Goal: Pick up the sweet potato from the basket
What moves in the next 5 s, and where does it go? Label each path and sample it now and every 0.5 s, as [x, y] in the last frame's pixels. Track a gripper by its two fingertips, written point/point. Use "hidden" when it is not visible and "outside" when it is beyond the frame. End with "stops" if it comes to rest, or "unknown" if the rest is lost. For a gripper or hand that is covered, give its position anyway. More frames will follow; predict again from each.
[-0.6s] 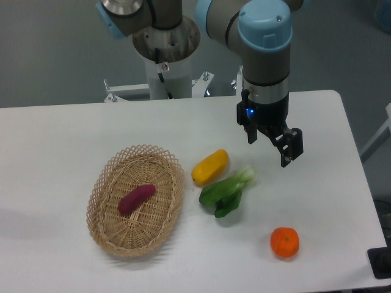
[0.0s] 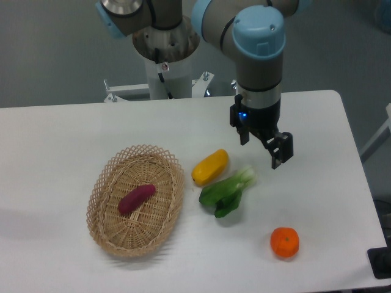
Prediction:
purple sweet potato: [136, 199] [136, 199] [136, 199] [136, 199] [136, 199] [136, 200] [136, 201] [169, 202] [203, 203] [263, 175] [295, 153]
gripper: [278, 164]/[249, 143] [242, 174]/[209, 158] [191, 196]/[159, 182] [159, 202]/[133, 184] [148, 204]/[125, 184] [143, 206]/[128, 193] [139, 204]/[134, 199] [139, 205]/[136, 202] [191, 213]/[186, 211] [271, 173]/[266, 170] [301, 154]/[296, 150]

